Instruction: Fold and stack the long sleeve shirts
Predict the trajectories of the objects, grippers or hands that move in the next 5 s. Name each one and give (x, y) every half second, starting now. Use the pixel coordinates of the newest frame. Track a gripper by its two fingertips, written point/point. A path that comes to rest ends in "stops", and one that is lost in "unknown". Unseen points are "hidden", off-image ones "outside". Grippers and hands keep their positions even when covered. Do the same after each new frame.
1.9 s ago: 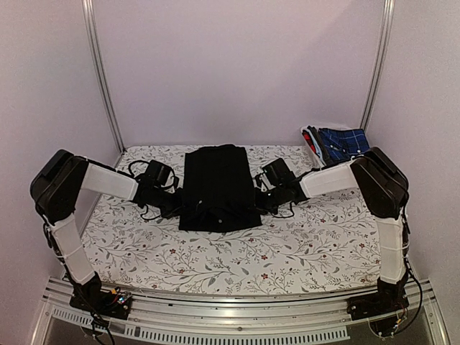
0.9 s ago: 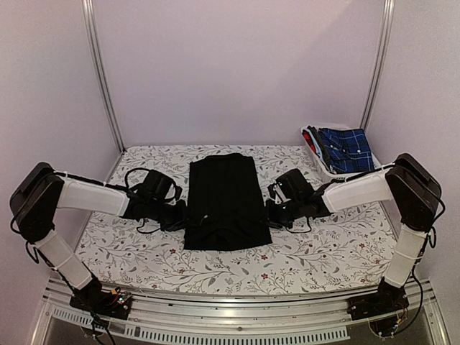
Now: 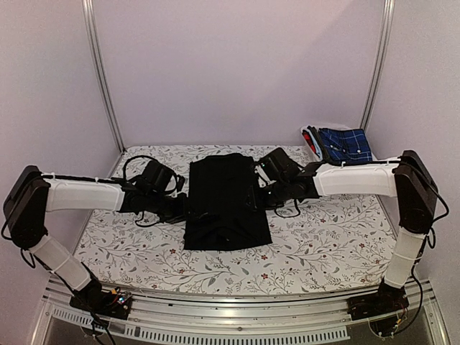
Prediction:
robot's left gripper: (193, 216)/(198, 215) (197, 227)/(200, 226) (204, 206)/(206, 205) (204, 203)/(208, 201) (194, 210)/(200, 207) (184, 235)/(194, 232) (188, 236)/(198, 232) (192, 237)/(198, 236) (199, 214)/(199, 214) (188, 195)/(200, 189) (180, 221)/(185, 219)
robot's right gripper: (244, 205)/(253, 205) (237, 211)/(240, 210) (236, 213)/(241, 212) (229, 211)/(234, 210) (238, 207)/(243, 206) (256, 210)/(268, 209) (256, 234)/(269, 229) (254, 233)/(260, 231) (249, 203)/(250, 202) (253, 190)/(265, 189) (256, 226)/(259, 225)

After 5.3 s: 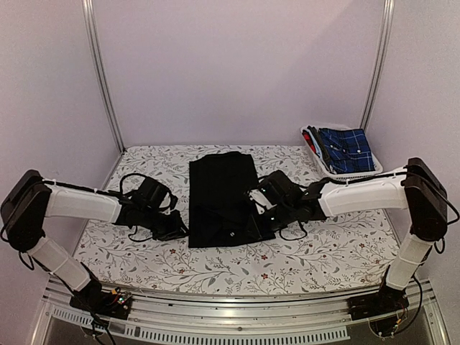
robot's left gripper: (186, 235)/(190, 234) (208, 215)/(213, 213) (206, 194)/(211, 191) (195, 186)/(203, 181) (190, 205)/(198, 200) (193, 206)/(200, 201) (197, 203)/(198, 202) (194, 197)/(194, 197) (194, 201)/(194, 201) (191, 203)/(196, 200) (183, 199)/(190, 195)
robot's right gripper: (246, 232)/(248, 231) (236, 199)/(241, 198) (244, 189)/(256, 188) (255, 189)/(263, 188) (251, 196)/(259, 196) (249, 200)/(258, 200) (252, 202)/(252, 202) (262, 191)/(262, 191) (259, 197)/(268, 197) (238, 179)/(245, 178) (225, 206)/(232, 204)

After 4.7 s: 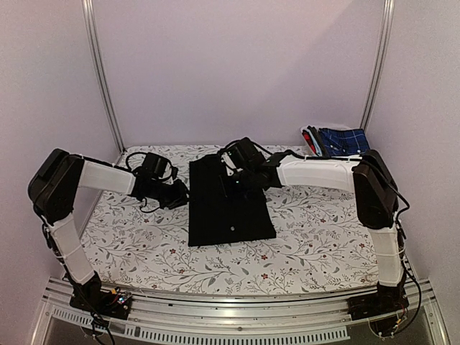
robot's left gripper: (187, 202)/(193, 198) (186, 216)/(193, 212) (189, 236)/(195, 233) (184, 242)/(191, 239) (185, 244)/(192, 240) (187, 245)/(194, 242) stops
robot's right gripper: (220, 189)/(226, 187) (223, 206)/(234, 202) (225, 200)/(239, 196) (230, 213)/(239, 210) (230, 223)/(243, 219) (245, 212)/(258, 209) (271, 228)/(281, 227) (270, 232)/(279, 231) (269, 238)/(278, 237) (270, 230)/(282, 229) (271, 234)/(281, 234)

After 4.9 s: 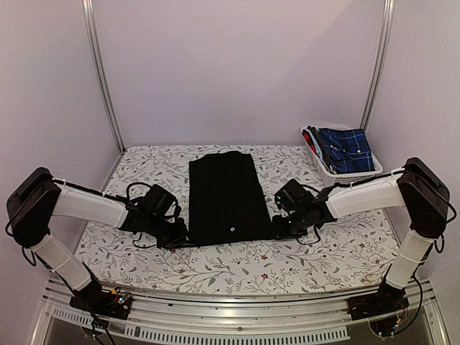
black button-up shirt: (228, 201) (228, 202) (230, 210) (230, 206) (232, 194) (236, 227) (237, 234) (238, 229) (238, 225) stops
robot's left gripper: (189, 245)/(194, 243) (191, 245)/(193, 244) (190, 249)/(190, 249) (184, 234)/(184, 234) (198, 171)/(198, 171) (200, 204)/(200, 204) (195, 213)/(195, 213) (196, 202)/(196, 202) (195, 196)/(196, 196) (190, 189)/(199, 185) (218, 227)/(220, 226)
robot's right gripper: (272, 234)/(282, 233) (271, 235)/(275, 234) (274, 243)/(274, 243) (273, 226)/(273, 226) (259, 174)/(259, 174) (266, 206)/(267, 206) (281, 211)/(281, 211) (278, 204)/(278, 204) (275, 198)/(276, 198) (259, 194)/(272, 194) (238, 203)/(249, 202)

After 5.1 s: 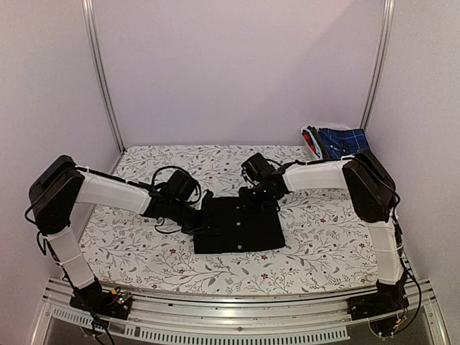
robot's left gripper: (218, 232)/(220, 231) (218, 237)/(220, 236) (218, 237)/(219, 236) (216, 238)/(218, 237) (213, 238)/(215, 237) (207, 240)/(209, 240) (201, 239)/(203, 239) (188, 231)/(197, 228) (191, 230)/(201, 226) (203, 228)/(206, 227) (196, 225)/(196, 225)
robot's right gripper: (241, 203)/(252, 203) (243, 202)/(255, 200) (252, 239)/(258, 237) (261, 240)/(268, 239) (248, 235)/(256, 233) (254, 238)/(267, 235) (267, 244)/(279, 242) (263, 223)/(275, 221) (247, 219)/(255, 217) (251, 220)/(261, 217) (253, 218)/(264, 215)

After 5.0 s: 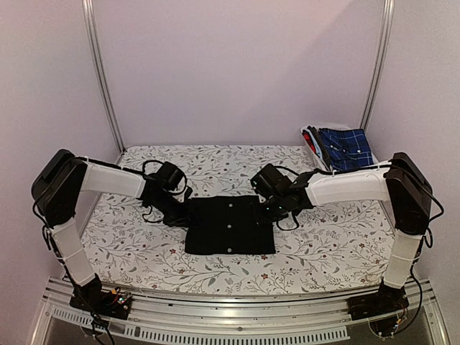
black button-up shirt: (230, 226) (226, 225) (228, 225) (230, 226) (225, 225) (212, 217) (195, 203) (188, 188) (216, 202) (226, 208) (226, 208)
robot's left gripper: (196, 225)/(196, 225) (185, 223)/(192, 222) (182, 225)/(191, 223) (194, 224)/(198, 223) (190, 221)/(190, 221) (181, 205)/(181, 205) (178, 183)/(178, 183) (194, 154)/(194, 154) (248, 182)/(262, 178) (194, 183)/(209, 177) (180, 226)/(194, 222)
robot's right gripper: (253, 218)/(264, 215) (260, 223)/(272, 221) (271, 226)/(271, 226) (271, 226)/(271, 226) (266, 226)/(273, 225) (230, 201)/(236, 200) (220, 219)/(224, 218) (187, 220)/(196, 221) (261, 194)/(277, 197) (255, 209)/(269, 209) (258, 218)/(267, 219)

